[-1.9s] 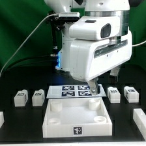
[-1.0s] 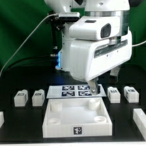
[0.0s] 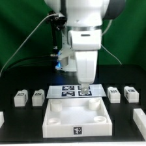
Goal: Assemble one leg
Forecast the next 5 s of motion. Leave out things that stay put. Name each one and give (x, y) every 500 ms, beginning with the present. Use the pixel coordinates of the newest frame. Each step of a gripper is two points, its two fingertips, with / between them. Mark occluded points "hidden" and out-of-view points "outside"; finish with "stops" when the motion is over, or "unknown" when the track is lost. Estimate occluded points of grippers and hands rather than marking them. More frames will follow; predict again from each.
white square tabletop: (77, 117) (77, 117) (76, 118) (75, 119) (79, 120) (95, 125) (107, 129) (108, 129) stops
gripper: (85, 94)/(84, 83) (79, 104)/(78, 93) (75, 108)/(75, 101) (74, 106)/(74, 103) (78, 106)/(78, 103) (92, 111)/(92, 108) (103, 115)/(103, 112) (104, 117)/(102, 110) (103, 119)/(100, 107) (102, 120)/(100, 107) (104, 114)/(104, 101)

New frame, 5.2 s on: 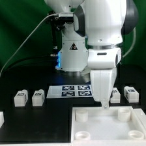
white table leg: (131, 94) (131, 94) (131, 94) (131, 94) (131, 94) (131, 94) (132, 94) (132, 94) (133, 93) (132, 84) (129, 77)
gripper: (105, 109)/(106, 97) (119, 100)/(138, 92) (121, 97)/(145, 91) (124, 94)/(145, 91) (123, 93)/(145, 91) (123, 95)/(145, 94) (124, 97)/(145, 96) (126, 96)/(142, 95) (127, 94)/(140, 92) (127, 87)/(140, 82) (125, 80)/(139, 74)

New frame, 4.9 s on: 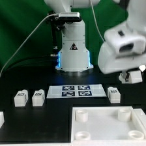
white table leg: (131, 77) (123, 78) (115, 78) (112, 87) (119, 95) (139, 105) (144, 111) (141, 115) (139, 116) (138, 117) (138, 119)
gripper: (127, 80)/(141, 74) (117, 77)/(132, 73) (107, 73)/(124, 71) (103, 82)/(121, 79) (109, 90)/(129, 85) (130, 99)/(143, 92) (136, 104)/(145, 98) (132, 109)/(145, 102) (130, 110)/(145, 104) (127, 113)/(145, 105) (125, 115)/(145, 107)

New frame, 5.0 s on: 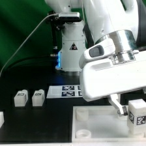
gripper: (125, 115)/(145, 107) (123, 116)/(145, 107) (121, 115)/(145, 104) (121, 108)/(145, 96) (121, 113)/(145, 101) (123, 116)/(145, 105) (129, 113)/(145, 108) (128, 108)/(145, 112) (132, 105)/(141, 114) (133, 106)/(144, 114) (121, 111)/(145, 113)

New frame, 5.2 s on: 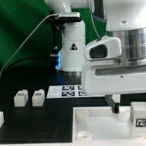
gripper: (117, 113)/(145, 112) (122, 111)/(144, 114) (127, 108)/(141, 115) (130, 107)/(140, 115) (129, 109)/(142, 113) (128, 111)/(145, 111) (127, 112)/(145, 110) (127, 111)/(145, 111) (126, 110)/(145, 113) (126, 110)/(145, 114) (127, 112)/(145, 114)

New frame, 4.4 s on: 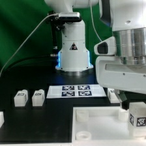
white square tabletop: (109, 129) (109, 129) (109, 129) (109, 129) (109, 129) (109, 129) (109, 129) (109, 129) (109, 129) (107, 129) (106, 129)
white table leg: (138, 120) (138, 120) (138, 120) (137, 120) (138, 121) (139, 121) (139, 121) (139, 121) (138, 121) (136, 121) (134, 121)
gripper: (126, 110)/(145, 114) (126, 111)/(145, 114) (127, 113)/(145, 114) (128, 112)/(144, 115) (130, 109)/(141, 119) (133, 110)/(140, 120) (132, 112)/(142, 118) (130, 114)/(145, 116) (129, 114)/(144, 116) (130, 113)/(140, 120) (131, 113)/(136, 123)

